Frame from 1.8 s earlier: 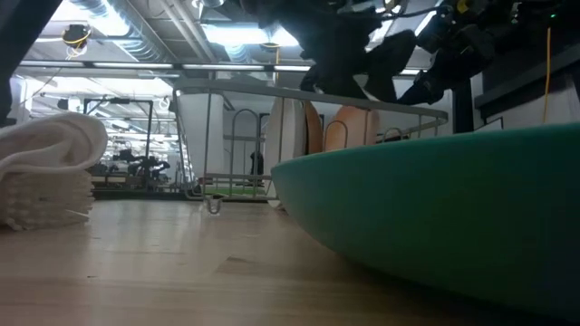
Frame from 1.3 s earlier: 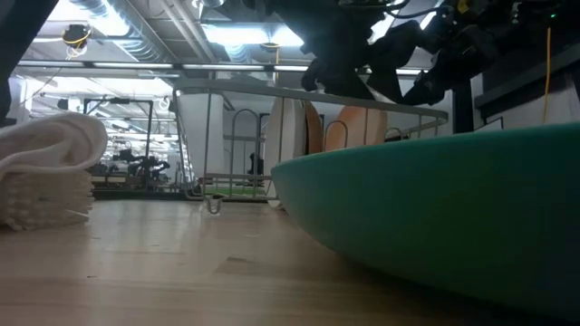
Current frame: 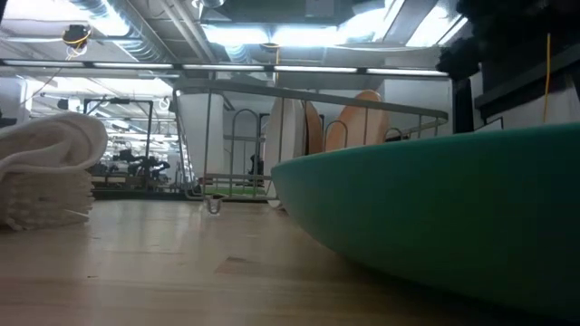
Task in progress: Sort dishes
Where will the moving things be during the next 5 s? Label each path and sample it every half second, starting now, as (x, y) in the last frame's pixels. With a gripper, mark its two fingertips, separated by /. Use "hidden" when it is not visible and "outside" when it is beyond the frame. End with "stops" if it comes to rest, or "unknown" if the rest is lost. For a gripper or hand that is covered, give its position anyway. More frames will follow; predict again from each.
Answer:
green plate: (498, 208) (498, 208) (498, 208) (461, 200) (438, 122) (474, 58) (513, 36) (451, 56) (389, 76) (375, 92) (372, 105)
light orange plate: (354, 146) (354, 146) (354, 146) (354, 146) (354, 146) (354, 146) (354, 146) (351, 149) (349, 152) (344, 156) (342, 158)
robot's left gripper: outside outside (410, 178)/(366, 228) (412, 202)/(410, 204) outside outside outside outside outside (383, 23)/(383, 23) (382, 28)/(382, 28)
robot's right gripper: (454, 53)/(438, 65) (485, 22)/(463, 41) (495, 29)/(470, 47) (494, 21)/(468, 41) outside outside outside outside outside stops

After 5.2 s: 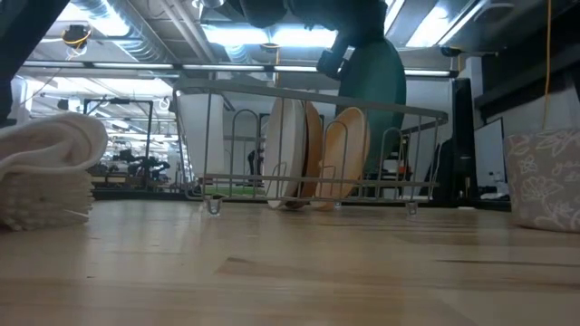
green plate: (371, 110) (368, 124) (375, 123) (383, 122) (382, 126) (375, 132) stops
light orange plate: (342, 158) (342, 158) (350, 158) (358, 158) stops
wire dish rack: (311, 148) (311, 148) (320, 147) (330, 146) (334, 146) stops
robot's left gripper: (379, 38)/(379, 38) (384, 55)/(384, 55) (385, 68)/(395, 58) (390, 63)/(403, 51) (405, 71)/(419, 59) (406, 76)/(420, 67) (366, 19)/(380, 8) outside (173, 54)/(183, 51) (271, 65)/(277, 53) outside
robot's right gripper: outside outside outside outside outside outside outside outside (497, 13)/(479, 17) (495, 18)/(478, 22) (495, 18)/(478, 23)

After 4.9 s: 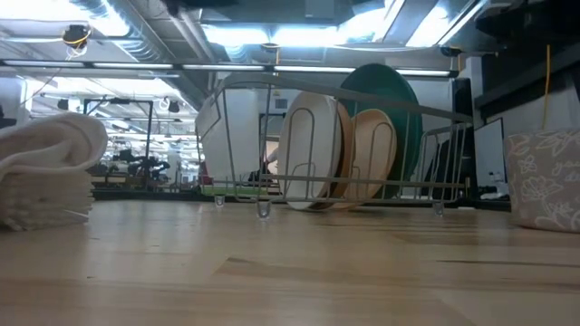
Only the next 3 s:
robot's left gripper: (243, 2)/outside (169, 30)/(167, 21) (157, 58)/(155, 50) (155, 87)/(153, 78) stops
robot's right gripper: (495, 18)/(478, 23) (492, 21)/(477, 25) (501, 38)/(487, 40) (484, 66)/(473, 70) (479, 115)/(467, 113) stops

